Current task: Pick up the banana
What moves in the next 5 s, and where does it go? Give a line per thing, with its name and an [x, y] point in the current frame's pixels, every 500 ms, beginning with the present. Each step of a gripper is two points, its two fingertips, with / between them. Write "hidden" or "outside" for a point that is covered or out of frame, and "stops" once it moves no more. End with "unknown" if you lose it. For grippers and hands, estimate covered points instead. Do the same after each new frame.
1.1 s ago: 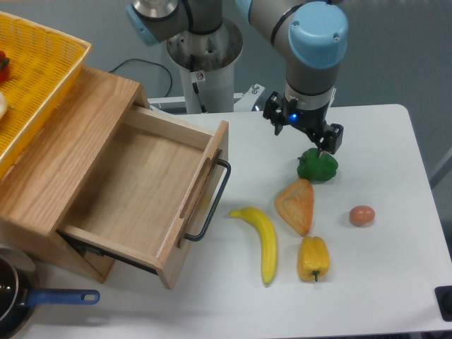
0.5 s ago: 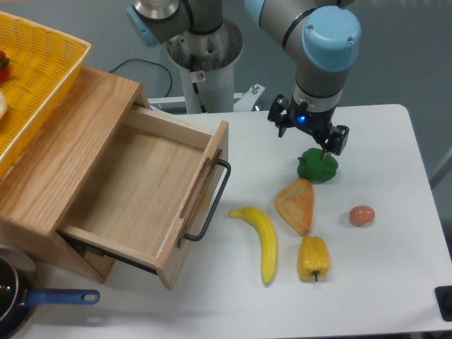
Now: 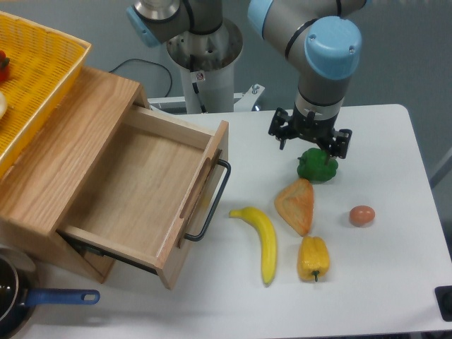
gripper: [324, 161]/[284, 147] [336, 170]/[293, 168] [317, 187]/[277, 190] [311, 203]/[272, 207] [313, 217]/[274, 222] [304, 223]/[266, 227] [299, 228]/[262, 231] [296, 233]/[259, 235] [291, 235]/[255, 237] stops

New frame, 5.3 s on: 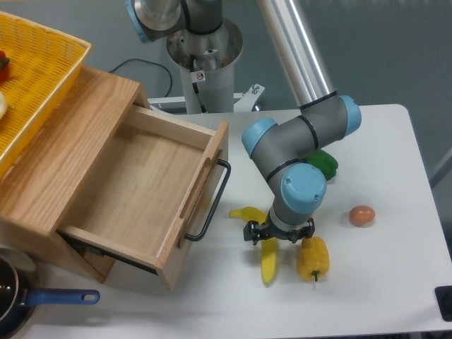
yellow banana: [265, 238] [265, 238] [265, 238] [265, 238] [265, 238] [266, 238] [271, 236] [273, 230] [275, 225] [277, 215] [278, 208]
gripper: [292, 239]/[256, 241] [294, 240]/[258, 242] [295, 240]/[259, 242] [294, 242]/[258, 243] [294, 242]/[258, 243] [288, 243]/[261, 244] [285, 243]/[266, 243] [286, 242]/[270, 242] [288, 234]/[271, 231] [291, 223]/[274, 218] [294, 215]/[278, 207]

